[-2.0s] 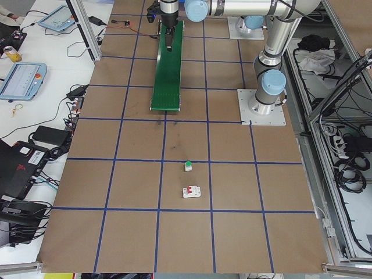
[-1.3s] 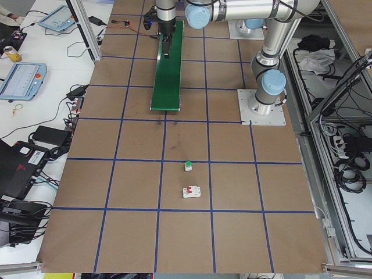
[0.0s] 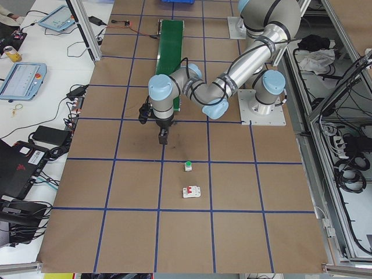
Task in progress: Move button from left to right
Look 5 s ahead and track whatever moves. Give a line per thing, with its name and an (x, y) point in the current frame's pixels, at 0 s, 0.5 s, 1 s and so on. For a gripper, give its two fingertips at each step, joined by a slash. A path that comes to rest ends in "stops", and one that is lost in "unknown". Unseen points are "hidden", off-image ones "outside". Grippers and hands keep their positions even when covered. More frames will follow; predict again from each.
white push button with green cap: (188, 166) (188, 166) (188, 166) (188, 166) (188, 166) (188, 166) (182, 150) (173, 124) (164, 97) (162, 91) (164, 94)
black two-finger gripper: (163, 144)/(164, 133) (173, 162)/(173, 152) (177, 170)/(177, 159) (181, 174)/(181, 163) (186, 177)/(185, 166) (188, 175)/(187, 168) (182, 157)/(182, 152) (174, 130)/(173, 125) (165, 104)/(165, 99) (163, 97)/(163, 92) (164, 101)/(164, 95)

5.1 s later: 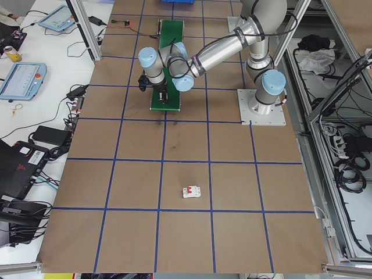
white push button with green cap: (164, 95) (165, 92) (165, 88) (166, 82) (167, 74) (168, 68) (168, 62) (169, 56) (169, 52) (170, 47) hidden
black two-finger gripper: (164, 102)/(164, 96) (170, 93)/(169, 85) (175, 83)/(173, 74) (176, 74)/(175, 65) (176, 66)/(175, 58) (175, 67)/(175, 58) stops

